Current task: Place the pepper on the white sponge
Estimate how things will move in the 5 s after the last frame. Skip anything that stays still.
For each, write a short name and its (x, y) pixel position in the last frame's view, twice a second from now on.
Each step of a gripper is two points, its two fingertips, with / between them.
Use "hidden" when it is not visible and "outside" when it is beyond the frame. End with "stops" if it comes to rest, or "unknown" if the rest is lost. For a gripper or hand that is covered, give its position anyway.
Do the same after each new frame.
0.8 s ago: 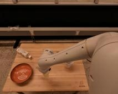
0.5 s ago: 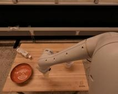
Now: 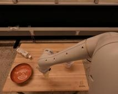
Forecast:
dark red pepper: (61, 55) (61, 55) hidden hidden (61, 55) (61, 55) (61, 54) (61, 54) (61, 54) (61, 53) (63, 53)
white sponge: hidden hidden hidden hidden (58, 58) (58, 58) (58, 58) (58, 58) (58, 58) (58, 58) (56, 59)
robot's right gripper: (46, 78)/(36, 69) (46, 78)/(36, 69) (46, 78)/(36, 69) (46, 77)/(36, 68) (52, 68)/(43, 60) (60, 61)/(52, 53) (64, 57)/(57, 49) (65, 57)/(59, 50) (65, 58)/(58, 51) (62, 57)/(59, 53) (61, 55)/(60, 54)

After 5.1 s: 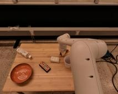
dark red pepper: (64, 53) (62, 52) (57, 53) (56, 54) (55, 56) (55, 57) (55, 58) (55, 58) (54, 58) stops
robot's right gripper: (61, 55)/(60, 54) (60, 54)/(59, 53) (53, 56)/(52, 56) (51, 58)/(51, 58) (51, 59)/(51, 59) (51, 60)/(51, 60) (54, 64)/(49, 59) (55, 64)/(47, 57) (55, 65)/(47, 58) (55, 65)/(47, 58) (57, 63)/(48, 56)

